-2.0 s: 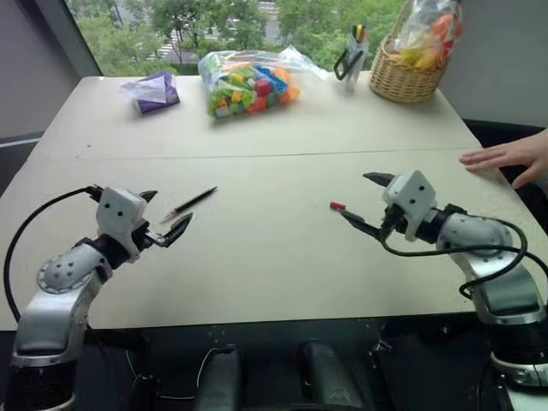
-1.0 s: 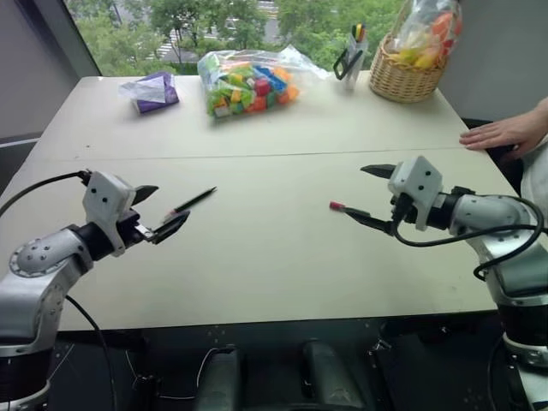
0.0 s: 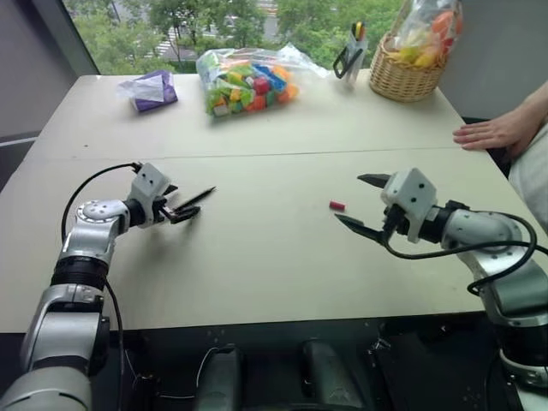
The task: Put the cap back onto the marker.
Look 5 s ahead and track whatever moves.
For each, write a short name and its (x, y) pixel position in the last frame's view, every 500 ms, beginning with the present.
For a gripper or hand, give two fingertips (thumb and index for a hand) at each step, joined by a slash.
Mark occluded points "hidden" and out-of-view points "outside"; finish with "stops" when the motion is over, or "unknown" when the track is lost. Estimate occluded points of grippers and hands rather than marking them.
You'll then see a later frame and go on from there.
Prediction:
black marker: (189, 205) (189, 205) (187, 204) (194, 213) (203, 222) (211, 229) stops
red marker cap: (337, 206) (337, 206) (337, 206) (337, 206) (337, 206) (337, 206) (337, 206) (332, 203) (326, 198) (323, 197) (320, 196)
left gripper: (178, 187)/(201, 207) (184, 189)/(203, 208) (190, 198)/(194, 202) (197, 207)/(201, 212) (207, 217)/(210, 222) (214, 224)/(218, 230) stops
right gripper: (356, 177)/(334, 214) (360, 174)/(336, 211) (360, 172)/(337, 210) (353, 178)/(332, 212) (343, 186)/(326, 215) (335, 193)/(321, 217) (339, 191)/(325, 214) (340, 198)/(332, 212) (339, 206)/(338, 209) (332, 202)/(322, 215) (326, 190)/(313, 199)
human hand: (510, 158)/(462, 146) (501, 160)/(464, 148) (498, 158)/(459, 148) (498, 158)/(459, 148) (499, 158)/(459, 149) (497, 158)/(459, 148) (499, 158)/(460, 148) (497, 158)/(458, 148) (495, 157)/(456, 147) (487, 155)/(450, 146) (483, 153)/(447, 145)

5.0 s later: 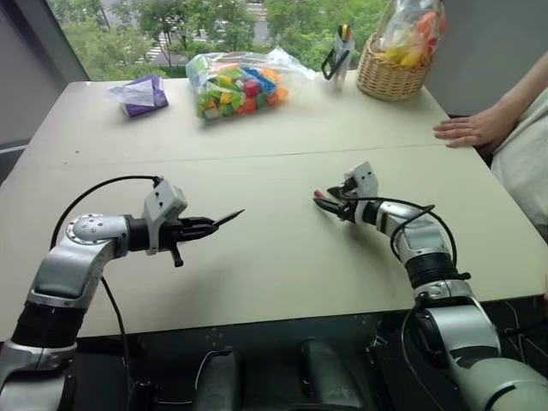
black marker: (212, 226) (212, 226) (213, 226) (224, 224) (234, 219) (235, 222) (237, 222) (240, 223) stops
red marker cap: (320, 196) (320, 197) (315, 204) (307, 212) (292, 213) (287, 210) (283, 214) (279, 216) (276, 219) (272, 225) (271, 221)
left gripper: (216, 221)/(219, 227) (215, 221)/(218, 228) (216, 221)/(219, 228) (230, 220)/(231, 227) (240, 215)/(241, 222) (241, 218)/(242, 223) (243, 218)/(245, 224) (245, 219)/(247, 226) stops
right gripper: (326, 190)/(313, 199) (322, 192)/(310, 202) (315, 200)/(309, 208) (307, 208)/(304, 215) (292, 209)/(290, 217) (287, 205)/(285, 214) (283, 210)/(283, 218) (279, 212)/(278, 220) (275, 215)/(274, 223) (271, 221)/(271, 229) (270, 217)/(270, 225)

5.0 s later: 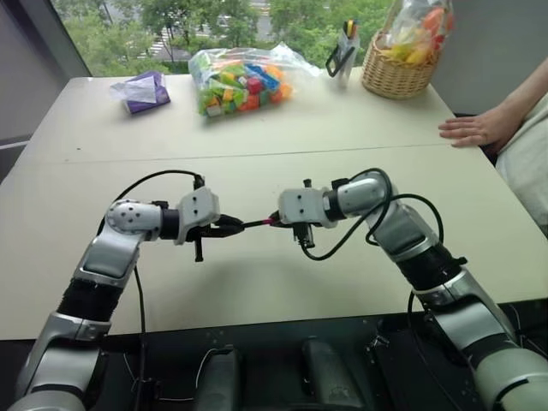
black marker: (237, 227) (238, 225) (238, 224) (239, 223) (247, 219) (243, 225) (186, 201) (139, 223) (146, 231) stops
red marker cap: (271, 221) (271, 220) (271, 219) (271, 217) (278, 214) (276, 216) (205, 179) (146, 199) (153, 208) (157, 207) (158, 206)
left gripper: (243, 223)/(244, 229) (245, 221)/(246, 228) (245, 220)/(247, 227) (246, 218)/(247, 225) (256, 215)/(258, 222) (249, 220)/(251, 227) (187, 198)/(191, 203) (137, 223)/(143, 224) (145, 229)/(152, 230) (143, 227)/(158, 228) (128, 226)/(173, 227)
right gripper: (270, 217)/(270, 225) (271, 216)/(271, 224) (271, 214)/(272, 222) (271, 212)/(272, 220) (255, 213)/(263, 247) (265, 201)/(274, 241) (293, 198)/(290, 237) (301, 187)/(292, 225) (305, 182)/(295, 220) (310, 183)/(300, 222) (313, 182)/(303, 221)
human hand: (489, 153)/(452, 145) (489, 153)/(452, 144) (489, 153)/(452, 144) (489, 153)/(452, 144) (488, 153)/(452, 144) (487, 152)/(450, 144) (492, 152)/(451, 144) (502, 169)/(462, 152) (515, 173)/(467, 156) (524, 172)/(471, 159) (522, 171)/(474, 160)

